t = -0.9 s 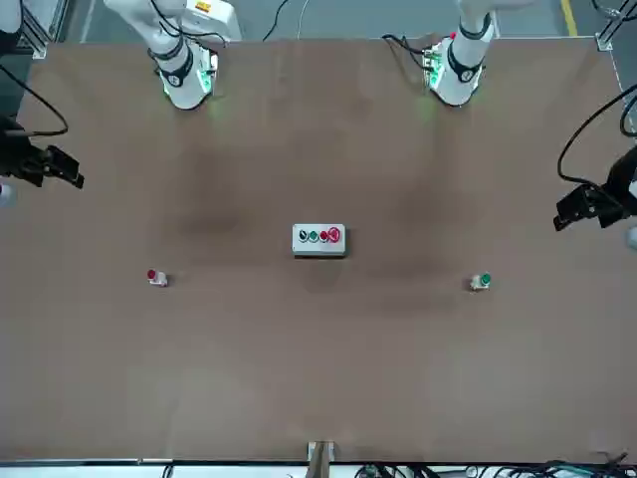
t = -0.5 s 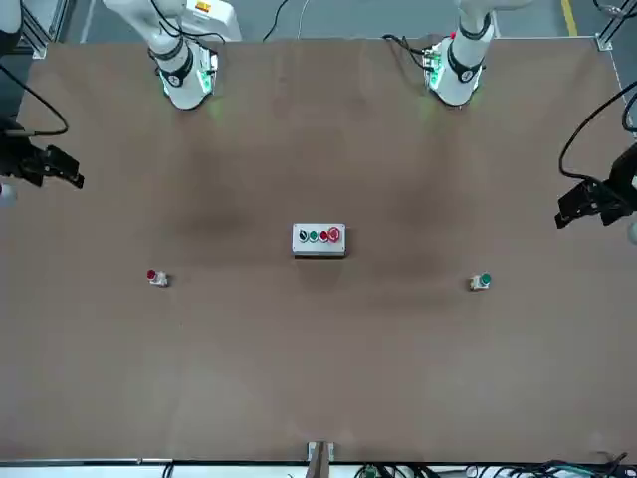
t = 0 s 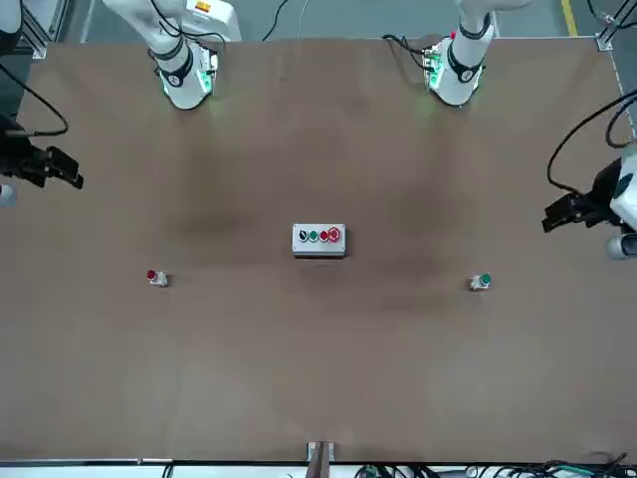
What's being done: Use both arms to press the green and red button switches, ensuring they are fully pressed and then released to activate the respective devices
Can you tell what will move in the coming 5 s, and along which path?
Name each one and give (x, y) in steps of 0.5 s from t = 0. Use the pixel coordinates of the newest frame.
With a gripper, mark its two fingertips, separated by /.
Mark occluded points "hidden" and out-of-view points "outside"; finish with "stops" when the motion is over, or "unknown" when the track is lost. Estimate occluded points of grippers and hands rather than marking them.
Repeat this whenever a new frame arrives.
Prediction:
left gripper: (82, 187)/(84, 179) (94, 218)/(95, 211) (106, 249)/(107, 242) (120, 271)/(121, 264) (135, 280)/(137, 273) (146, 281)/(148, 276) (149, 274)/(151, 269) (152, 275)/(154, 270) (153, 278)/(155, 273) stops
right gripper: (544, 232)/(542, 223) (531, 242)/(529, 234) (518, 252)/(516, 245) (506, 262)/(504, 255) (494, 273)/(493, 266) (486, 278)/(485, 273) stops

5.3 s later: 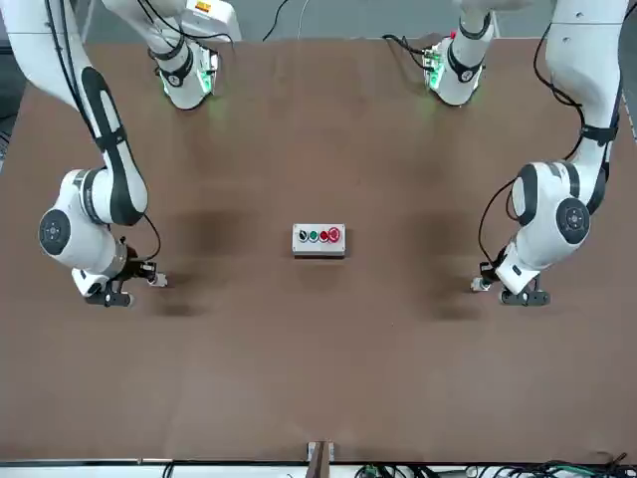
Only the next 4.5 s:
left gripper: (153, 280)/(155, 275) (153, 279)/(155, 274) (153, 278)/(155, 273) (153, 276)/(155, 271) (152, 273)/(154, 268) (141, 272)/(142, 266) (130, 278)/(131, 271) (114, 274)/(116, 267) (88, 235)/(90, 227) (75, 185)/(78, 177)
right gripper: (484, 282)/(483, 277) (485, 279)/(483, 274) (485, 276)/(484, 271) (494, 274)/(492, 268) (508, 272)/(507, 265) (527, 263)/(526, 255) (546, 248)/(544, 239) (559, 237)/(557, 228) (568, 235)/(566, 226) (566, 235)/(563, 226)

